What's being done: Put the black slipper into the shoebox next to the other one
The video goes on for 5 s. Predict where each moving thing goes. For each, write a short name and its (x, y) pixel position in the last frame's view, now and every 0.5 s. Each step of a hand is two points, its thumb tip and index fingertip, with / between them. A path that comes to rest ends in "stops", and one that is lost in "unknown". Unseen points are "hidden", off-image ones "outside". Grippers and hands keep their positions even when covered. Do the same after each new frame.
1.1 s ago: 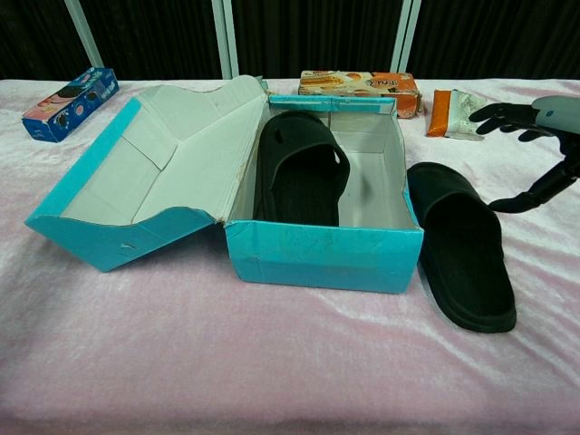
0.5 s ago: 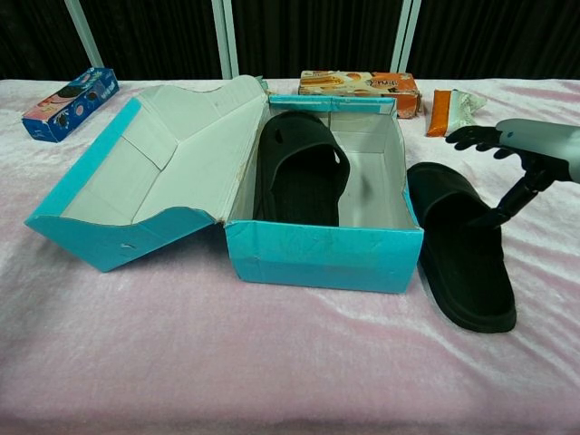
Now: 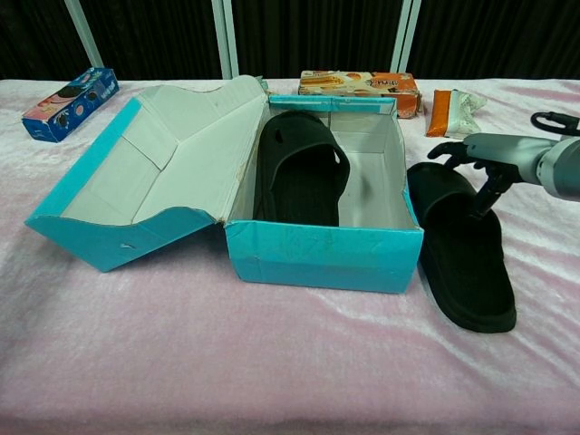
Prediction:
black slipper: (462, 247) (478, 229) (490, 152) (439, 62) (337, 82) (324, 96) (328, 118) (333, 129) (339, 119) (349, 145) (348, 166)
black slipper: (301, 183) (301, 183) (301, 183) (301, 183) (301, 183) (301, 183) (301, 187) (303, 194) (305, 195) (306, 196) (309, 198)
five-fingered robot hand: (462, 220)/(428, 157) (475, 181)/(450, 145) (500, 103)/(471, 71) (459, 24)/(435, 0) (366, 38)/(349, 2) (352, 61)/(336, 9) (358, 93)/(336, 24) (361, 111)/(339, 42) (364, 95)/(340, 26) (371, 123)/(343, 60) (367, 153)/(333, 91)

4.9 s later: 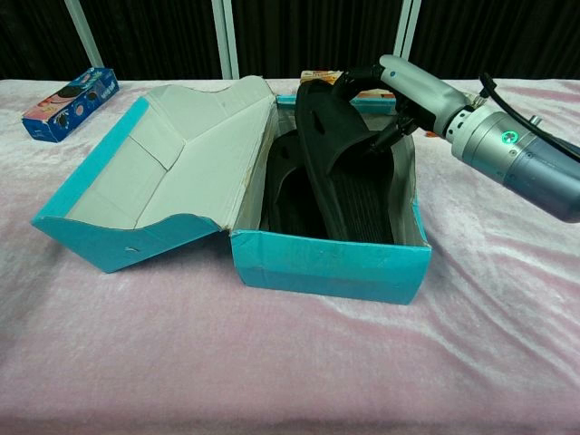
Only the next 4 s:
black slipper: (347, 167) (352, 165) (365, 168) (376, 172) (376, 172) (377, 174) (382, 182) stops
turquoise shoebox: (241, 189) (242, 189) (243, 188) (244, 188) (244, 188) (245, 188) (251, 188) stops
five-fingered robot hand: (367, 151)/(333, 95) (367, 158)/(333, 76) (388, 144)/(349, 62) (400, 108)/(356, 58) (388, 86)/(338, 72) (368, 103)/(324, 91) (379, 125)/(337, 102) (386, 154)/(340, 80) (471, 100)/(439, 19)

